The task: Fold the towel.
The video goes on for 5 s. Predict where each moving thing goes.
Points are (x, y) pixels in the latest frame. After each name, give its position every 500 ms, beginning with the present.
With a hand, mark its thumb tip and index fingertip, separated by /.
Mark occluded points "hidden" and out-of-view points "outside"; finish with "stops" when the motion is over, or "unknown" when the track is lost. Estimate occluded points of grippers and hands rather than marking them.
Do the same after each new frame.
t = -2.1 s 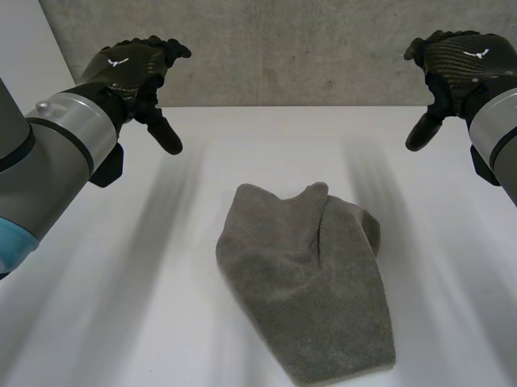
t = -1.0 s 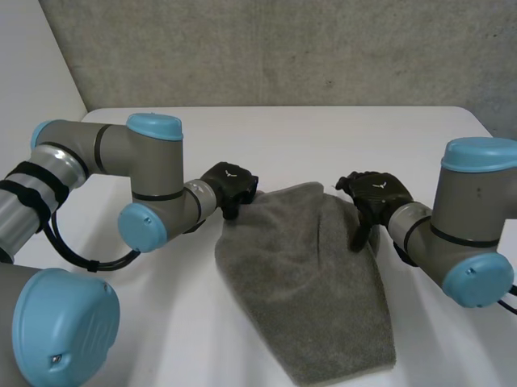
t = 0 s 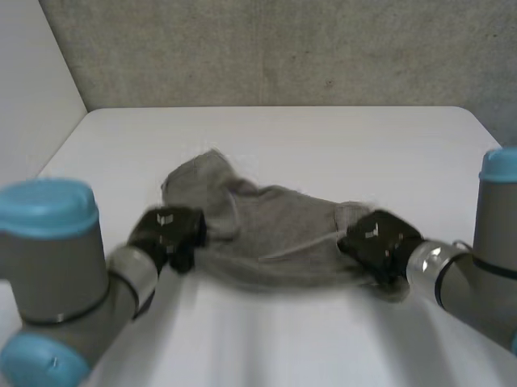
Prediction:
grey towel: (273, 234) (279, 260) (279, 260) (279, 260) (279, 260) (281, 258) (282, 256) (284, 254) (284, 255) (284, 255) (285, 244)
left hand: (184, 268)/(200, 244) (182, 319)/(217, 233) (210, 252)/(239, 189) (231, 270)/(257, 212) (236, 276)/(262, 217) (226, 279)/(258, 222) (204, 272)/(244, 218) (181, 265)/(230, 214) (217, 269)/(246, 238) (230, 274)/(253, 254) (214, 250)/(230, 236)
right hand: (373, 274)/(343, 248) (416, 279)/(360, 206) (370, 256)/(339, 199) (364, 264)/(339, 218) (366, 263)/(342, 228) (372, 264)/(347, 232) (382, 266)/(355, 230) (392, 268)/(364, 227) (391, 274)/(361, 232) (391, 277)/(360, 234) (390, 251)/(362, 208)

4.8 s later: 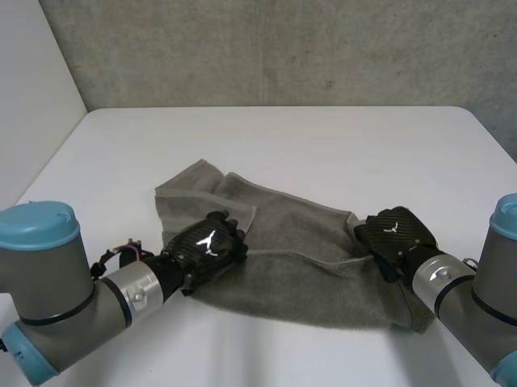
grey towel: (284, 256) (287, 227) (267, 125) (262, 194) (259, 216) (261, 214) (288, 151) (282, 69) (267, 138) (264, 208) (268, 211)
left hand: (229, 268)/(244, 254) (192, 224)/(210, 210) (153, 160)/(166, 136) (152, 228)/(167, 198) (154, 248)/(170, 215) (152, 249)/(169, 216) (115, 160)/(138, 113) outside (158, 279)/(174, 254) (160, 244)/(178, 189) (168, 220)/(188, 156)
right hand: (390, 279)/(359, 235) (391, 210)/(366, 168) (375, 144)/(350, 101) (375, 226)/(344, 188) (370, 269)/(342, 230) (381, 252)/(355, 205) (456, 121)/(438, 71) outside (388, 260)/(355, 222) (410, 258)/(380, 217) (423, 257)/(395, 216)

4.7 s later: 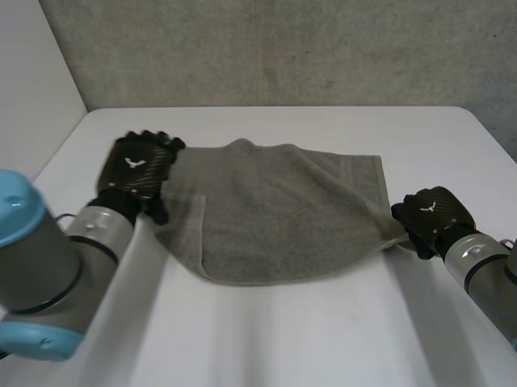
grey towel: (268, 210) (268, 211) (267, 211) (267, 211) (260, 210) (259, 211) (258, 212) (258, 213) (258, 214) (260, 189) (260, 233)
left hand: (162, 221)/(181, 146) (172, 219)/(193, 163) (181, 217)/(205, 180) (191, 214)/(217, 198) (174, 216)/(198, 200) (166, 217)/(187, 201) (160, 219)/(182, 199) (158, 218)/(183, 192) (163, 221)/(182, 205) (89, 199)/(115, 171) (79, 256)/(102, 227)
right hand: (424, 256)/(397, 214) (422, 259)/(394, 218) (420, 261)/(392, 221) (418, 264)/(390, 224) (418, 267)/(389, 227) (417, 268)/(389, 227) (417, 269)/(388, 228) (416, 270)/(388, 230) (417, 273)/(387, 234) (451, 208)/(420, 159) (466, 237)/(416, 193)

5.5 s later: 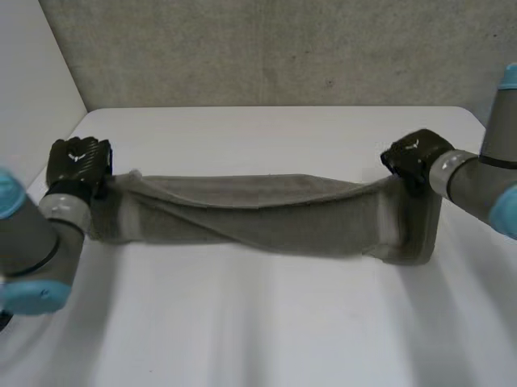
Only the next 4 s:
grey towel: (267, 216) (267, 213) (267, 211) (267, 209) (267, 209) (267, 208) (267, 206) (268, 207) (278, 212)
left hand: (100, 196)/(109, 173) (115, 207)/(129, 177) (130, 219)/(148, 180) (142, 226)/(164, 181) (144, 212)/(163, 170) (145, 214)/(163, 172) (145, 219)/(163, 178) (135, 227)/(159, 190) (137, 230)/(161, 196)
right hand: (414, 193)/(386, 162) (389, 201)/(364, 171) (364, 209)/(342, 179) (344, 209)/(327, 180) (346, 177)/(336, 150) (353, 188)/(341, 152) (362, 210)/(344, 162) (402, 251)/(379, 198) (431, 247)/(412, 206)

